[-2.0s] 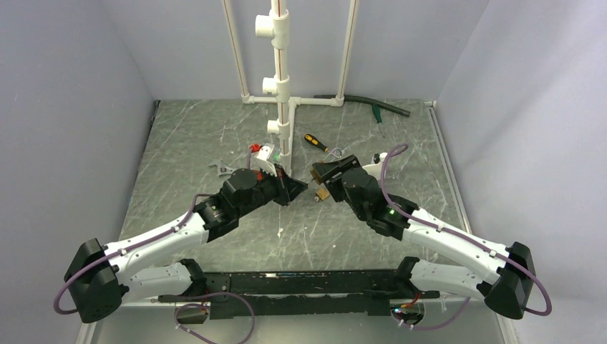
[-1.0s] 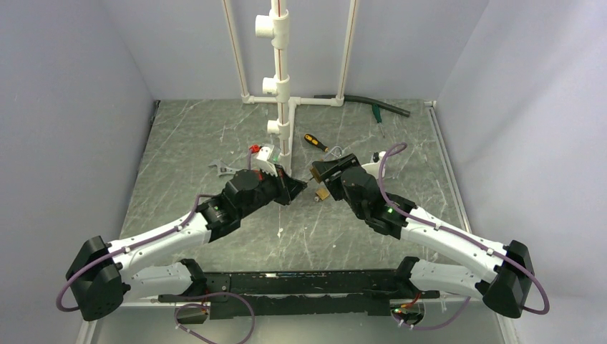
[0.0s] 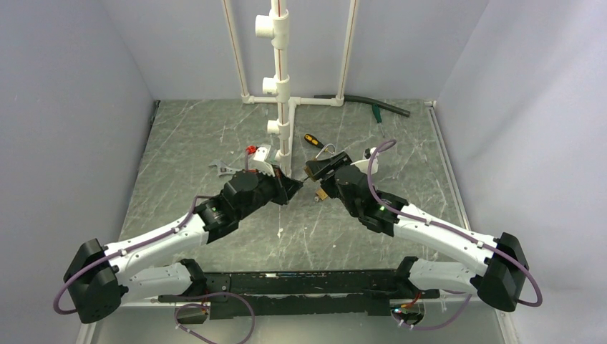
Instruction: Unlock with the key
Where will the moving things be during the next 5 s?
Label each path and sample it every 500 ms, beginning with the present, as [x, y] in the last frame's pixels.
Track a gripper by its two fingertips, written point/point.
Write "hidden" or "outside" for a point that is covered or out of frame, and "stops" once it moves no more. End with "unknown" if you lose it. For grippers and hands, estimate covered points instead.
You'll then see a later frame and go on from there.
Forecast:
large brass padlock with long shackle: [320, 160] [315, 161] [311, 161] [311, 161] [314, 158] [317, 156] [319, 153] [320, 152] [321, 154] [325, 154] [330, 152]
small silver key: [303, 181] [300, 182] [295, 182] [295, 180] [296, 177] [296, 173] [298, 168] [299, 166] [300, 171] [294, 177] [286, 183]
robot's left gripper: [301, 182]/[301, 182] [296, 183]/[296, 183] [292, 182]/[292, 182] [292, 181]/[292, 181] [293, 177]/[293, 177] [293, 172]/[293, 172] [295, 167]/[295, 167] [296, 166]/[296, 166] [298, 170]/[298, 170] [294, 177]/[294, 177] [283, 184]/[283, 184]
robot's right gripper: [309, 163]/[318, 174] [303, 166]/[313, 175] [300, 167]/[311, 176] [300, 167]/[310, 176] [303, 162]/[312, 173] [304, 156]/[312, 169] [306, 151]/[314, 165] [307, 150]/[314, 164] [310, 155]/[318, 167] [308, 159]/[316, 172] [316, 152]/[324, 165]

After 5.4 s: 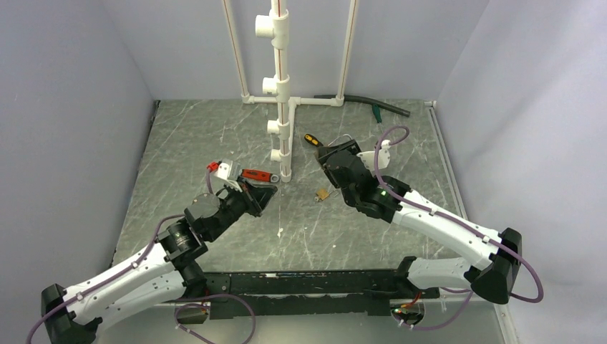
large brass padlock with long shackle: [334, 150] [319, 155] [313, 157] [312, 156] [311, 156] [309, 157] stops
small silver key: [278, 188] [288, 180] [291, 178] [292, 177] [292, 175] [291, 173] stops
robot's left gripper: [276, 187]/[276, 187] [285, 179]/[285, 179] [288, 178]/[288, 178] [290, 177]/[290, 177] [289, 176]/[289, 176] [288, 173]/[288, 173] [288, 171]/[288, 171] [289, 172]/[289, 172] [290, 172]/[290, 172] stops
robot's right gripper: [321, 149]/[329, 163] [309, 153]/[316, 166] [303, 156]/[311, 169] [302, 155]/[310, 168] [301, 155]/[309, 168] [300, 156]/[308, 168] [300, 155]/[308, 168] [300, 155]/[308, 168] [299, 156]/[307, 168] [296, 153]/[304, 166] [294, 155]/[303, 167]

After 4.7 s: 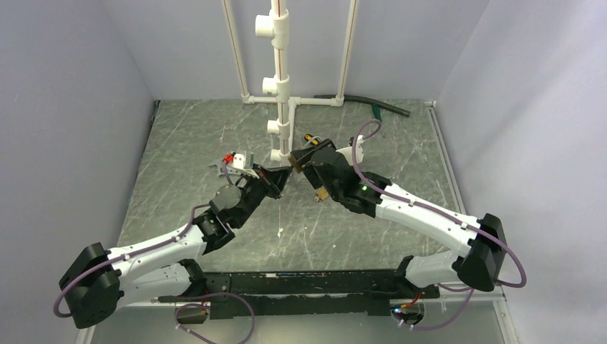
large brass padlock with long shackle: [304, 154] [306, 154] [307, 157] [308, 160] [307, 164] [305, 168] [303, 173] [308, 172] [304, 170] [300, 168] [296, 167]
small silver key: [291, 168] [294, 169] [295, 173] [296, 177] [295, 183] [295, 190] [294, 196] [301, 196] [297, 193] [290, 190] [284, 188]
robot's left gripper: [291, 168]/[291, 168] [293, 168]/[293, 168] [296, 170]/[296, 170] [296, 178]/[296, 178] [295, 180]/[295, 180] [284, 175]/[300, 190] [276, 182]/[297, 204] [279, 181]/[295, 195] [293, 183]/[301, 193] [290, 177]/[299, 186] [292, 178]/[292, 178]
robot's right gripper: [294, 154]/[303, 167] [295, 155]/[304, 168] [297, 156]/[307, 168] [296, 164]/[308, 175] [294, 167]/[308, 177] [290, 169]/[303, 180] [294, 179]/[307, 187] [302, 179]/[315, 185] [297, 179]/[309, 184] [290, 176]/[302, 183] [287, 174]/[298, 182]

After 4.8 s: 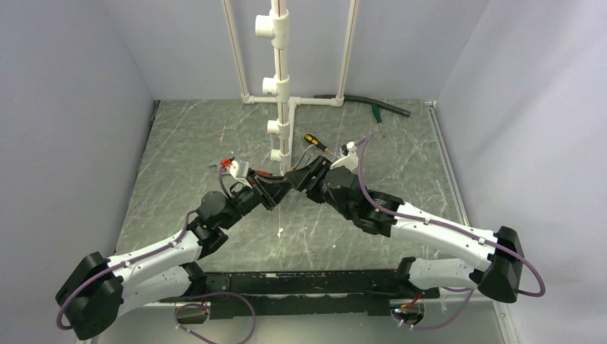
large brass padlock with long shackle: [298, 165] [292, 170] [294, 180] [298, 185] [302, 190] [306, 188] [313, 192] [309, 192] [309, 194] [308, 193] [315, 193]
small silver key: [285, 187] [280, 190] [281, 197] [284, 201] [286, 205] [288, 206] [291, 209] [285, 209] [284, 208] [285, 211] [295, 210]
robot's left gripper: [292, 178]/[294, 180] [284, 178]/[285, 178] [285, 186]/[286, 187] [289, 195]/[290, 196] [290, 197]/[291, 198] [293, 196]/[293, 197] [300, 202]/[299, 204] [295, 200]/[295, 202] [293, 201]/[294, 203] [293, 204]/[294, 205] [294, 204]/[295, 210]
robot's right gripper: [287, 175]/[299, 182] [282, 171]/[302, 182] [301, 160]/[320, 170] [298, 165]/[313, 172] [298, 173]/[310, 175] [295, 183]/[304, 176] [296, 207]/[303, 187] [301, 192]/[315, 178] [306, 183]/[323, 181] [306, 175]/[315, 174] [310, 173]/[313, 172]

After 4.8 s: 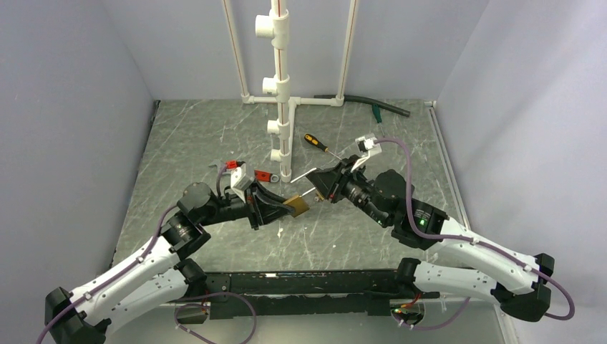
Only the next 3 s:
large brass padlock with long shackle: [307, 193] [327, 193] [327, 207] [328, 218] stops
small silver key: [285, 213] [311, 204] [315, 222] [316, 232] [317, 236] stops
robot's left gripper: [294, 206]/[294, 208] [291, 196]/[299, 219] [263, 192]/[283, 204] [246, 196]/[271, 203] [245, 195]/[271, 202] [227, 193]/[257, 196] [191, 177]/[225, 179]
robot's right gripper: [309, 172]/[312, 171] [324, 177]/[325, 177] [324, 192]/[325, 192] [332, 203]/[333, 203] [334, 197]/[359, 204] [340, 181]/[367, 186] [339, 178]/[366, 181]

